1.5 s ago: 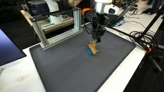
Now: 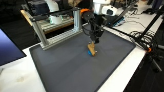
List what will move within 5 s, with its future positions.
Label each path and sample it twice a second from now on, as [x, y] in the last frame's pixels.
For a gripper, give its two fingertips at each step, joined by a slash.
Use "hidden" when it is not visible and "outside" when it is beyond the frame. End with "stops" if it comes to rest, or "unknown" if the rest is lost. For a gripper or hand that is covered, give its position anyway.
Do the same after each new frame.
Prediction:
wooden hand roller: [92, 48] [92, 48] [92, 48] [92, 48] [94, 47] [94, 47] [92, 48] [90, 48] [89, 47] [89, 42] [95, 41]
gripper: [95, 40]/[93, 37] [94, 41]/[91, 38] [94, 41]/[91, 38] [96, 40]/[93, 37] [98, 39]/[95, 36] [97, 39]/[95, 36] [96, 40]/[93, 37] [93, 41]/[91, 38] [92, 41]/[90, 38] [90, 32]/[91, 28] [95, 28]/[97, 25]

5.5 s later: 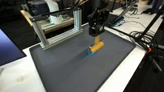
wooden hand roller: [97, 45] [94, 43] [93, 45] [92, 48] [92, 49] [92, 49] [92, 49] [92, 49] [91, 48] [91, 48] [94, 50]
gripper: [94, 33]/[100, 30] [93, 30]/[98, 29] [95, 33]/[100, 32] [91, 39]/[96, 38] [90, 41]/[94, 39] [90, 40]/[95, 39] [90, 40]/[95, 39] [90, 40]/[94, 38] [89, 39]/[93, 37] [90, 40]/[94, 38] [92, 41]/[97, 39]

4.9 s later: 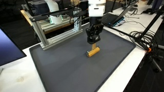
wooden hand roller: [94, 50] [95, 52] [95, 51] [95, 51] [95, 51] [95, 51] [95, 51] [94, 51] [94, 51] [93, 50] [87, 46]
gripper: [92, 41]/[96, 39] [93, 42]/[97, 40] [93, 42]/[97, 40] [93, 41]/[97, 39] [93, 41]/[97, 39] [93, 41]/[97, 39] [93, 41]/[97, 39] [93, 41]/[96, 39] [92, 41]/[96, 39] [92, 41]/[95, 39] [87, 38]/[90, 36]

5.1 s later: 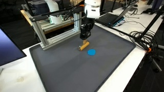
wooden hand roller: [84, 45] [78, 41] [85, 43] [91, 47] [92, 49] [92, 49] [91, 48] [93, 49] [95, 51] [93, 50] [91, 48]
gripper: [84, 37]/[87, 35] [78, 35]/[82, 33] [84, 34]/[88, 32] [89, 38]/[93, 36] [91, 40]/[95, 38] [90, 40]/[94, 38] [90, 39]/[93, 37] [91, 40]/[95, 38] [93, 42]/[97, 40] [92, 41]/[96, 39] [88, 39]/[92, 37]

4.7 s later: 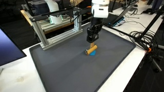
wooden hand roller: [92, 48] [90, 48] [89, 47] [89, 47] [93, 50] [96, 52] [94, 51] [90, 48] [86, 47] [86, 45] [89, 43]
gripper: [91, 40]/[95, 38] [88, 39]/[91, 37] [89, 39]/[93, 37] [89, 39]/[93, 37] [92, 40]/[96, 38] [94, 43]/[98, 41] [93, 41]/[97, 39] [90, 40]/[94, 37] [87, 39]/[90, 36] [87, 35]/[89, 32] [92, 31]/[91, 28]

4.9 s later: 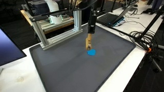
wooden hand roller: [89, 42] [90, 43] [91, 43] [92, 44] [94, 47] [93, 48] [92, 49] [91, 50] [92, 50] [94, 48] [94, 48]
gripper: [91, 30]/[90, 27] [96, 32]/[94, 29] [95, 34]/[93, 30] [95, 36]/[92, 33] [97, 39]/[93, 36] [97, 41]/[93, 38] [96, 42]/[92, 39] [94, 43]/[91, 39] [95, 42]/[91, 39] [99, 40]/[95, 37] [99, 40]/[95, 37]

